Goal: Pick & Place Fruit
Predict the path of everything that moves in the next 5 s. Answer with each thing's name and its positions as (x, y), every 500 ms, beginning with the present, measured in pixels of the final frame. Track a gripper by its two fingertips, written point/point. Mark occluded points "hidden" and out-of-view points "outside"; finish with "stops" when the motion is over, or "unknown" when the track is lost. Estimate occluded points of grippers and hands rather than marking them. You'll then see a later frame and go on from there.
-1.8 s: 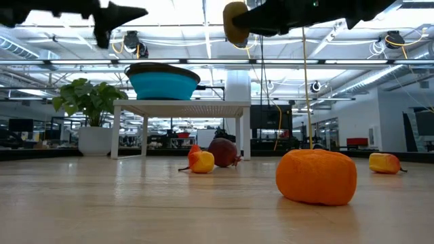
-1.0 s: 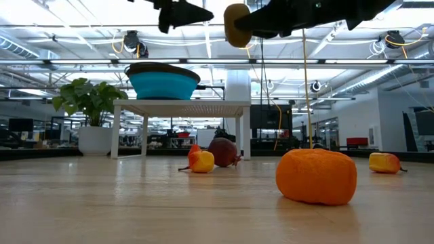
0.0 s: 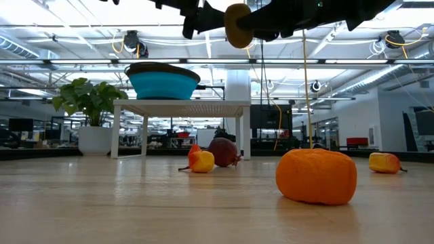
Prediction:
brown kiwi: (239, 26) (239, 26) (232, 24) (203, 28) (188, 40) (177, 53) hidden hidden hidden hidden hidden
robot's left gripper: (238, 20)/outside (240, 17)/(246, 5) (234, 16)/(240, 5) (201, 18)/(209, 13) (180, 33)/(187, 32) (174, 49)/(180, 48) (175, 67)/(180, 66) (169, 70)/(173, 71) (163, 64)/(165, 64) (158, 70)/(159, 69) (159, 74)/(160, 73)
robot's right gripper: (237, 24)/(233, 30) (237, 24)/(233, 31) (237, 29)/(235, 43) (244, 54)/(243, 63) (243, 61)/(242, 63) (246, 63)/(246, 63) (246, 68)/(246, 68) (248, 69)/(248, 69) stops

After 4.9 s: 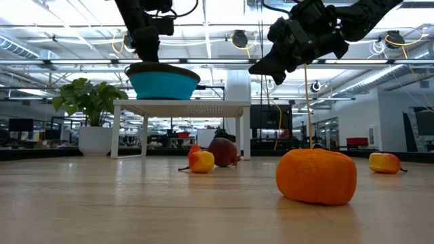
robot's left gripper: (158, 75)/(159, 74) (159, 74)/(160, 73) (158, 57)/(163, 57) (167, 41)/(168, 40) (190, 25)/(190, 24) (185, 9)/(185, 8) (148, 8)/(148, 7) (122, 9)/(122, 9) (115, 11)/(114, 10) stops
robot's right gripper: (248, 71)/(248, 71) (248, 71)/(248, 71) (249, 72)/(249, 72) (269, 60)/(269, 60) (300, 52)/(300, 52) (338, 35)/(338, 35) (414, 35)/(414, 35) outside outside outside outside

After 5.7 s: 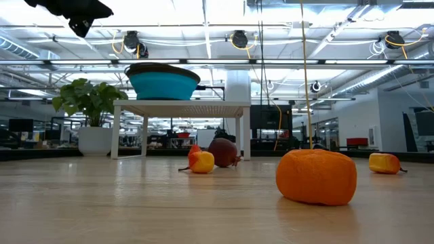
brown kiwi: hidden hidden hidden hidden hidden hidden hidden (233, 1) (234, 2) (235, 5) (235, 12)
robot's left gripper: (111, 13)/(111, 13) (112, 15)/(112, 14) (112, 16)/(112, 14) (111, 21)/(110, 20) (97, 26)/(96, 25) (86, 34)/(85, 33) (85, 41)/(83, 40) (86, 44)/(85, 43) (91, 34)/(90, 33) (93, 19)/(93, 17) (97, 24)/(96, 21)
robot's right gripper: outside outside outside outside outside outside/(343, 21) outside outside/(227, 7) outside outside (227, 3)/outside

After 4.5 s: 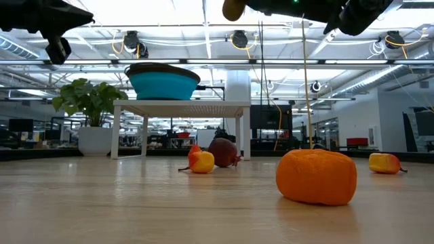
brown kiwi: (235, 5) (235, 12) (234, 16) (232, 15) (231, 16) (230, 15) (230, 3) (230, 0) (230, 0) (230, 0) (219, 8)
robot's left gripper: (93, 19)/(93, 17) (97, 24)/(96, 21) (99, 32)/(97, 19) (112, 20)/outside (142, 15)/outside (189, 5)/outside (218, 14)/outside (226, 11)/outside (228, 4)/outside (230, 3)/outside (220, 18)/outside
robot's right gripper: outside (227, 3)/outside (226, 7)/(230, 4) outside/(228, 9) (226, 6)/(228, 22) (225, 5)/(227, 21) outside/(225, 4) outside outside outside outside

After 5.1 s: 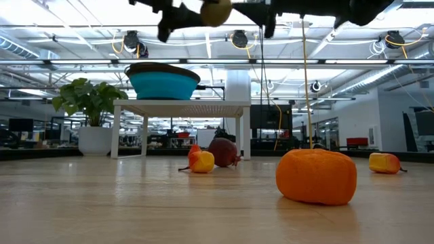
brown kiwi: (216, 10) (198, 27) (180, 44) (163, 61) hidden hidden hidden hidden hidden hidden hidden
robot's left gripper: (213, 20)/(218, 2) (183, 23)/(191, 13) (172, 44)/(180, 39) (155, 63)/(161, 62) (150, 73)/(154, 72) (152, 79)/(156, 77) (150, 77)/(156, 76) (145, 46)/(152, 39) (152, 38)/(153, 36) (146, 34)/(147, 34) (137, 46)/(137, 45)
robot's right gripper: outside/(231, 4) (251, 21)/(251, 26) (278, 37)/(278, 38) (288, 38)/(288, 38) (288, 38)/(288, 38) (288, 38)/(288, 38) (288, 38)/(288, 38) (287, 32)/(287, 32) (289, 34)/(289, 34) (310, 25)/(310, 25) (344, 36)/(344, 36)

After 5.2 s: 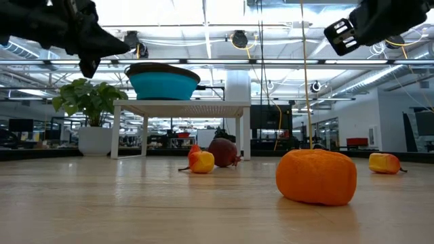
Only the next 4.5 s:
yellow-red pear: (384, 163) (384, 163) (384, 163) (384, 163) (384, 163) (384, 163) (348, 125) hidden hidden hidden
robot's left gripper: (130, 48)/(130, 47) (124, 51)/(123, 51) (124, 52)/(123, 50) (124, 52)/(123, 50) (124, 52)/(123, 50) (124, 52)/(123, 50) (124, 51)/(123, 50) (125, 26)/(124, 24) outside outside
robot's right gripper: (360, 43)/(360, 43) (395, 95)/(392, 96) (404, 105)/(373, 112) (400, 127)/(360, 132) (403, 163)/(366, 161) (395, 165)/(372, 163) (363, 142)/(354, 142) (283, 19)/(279, 24) outside outside

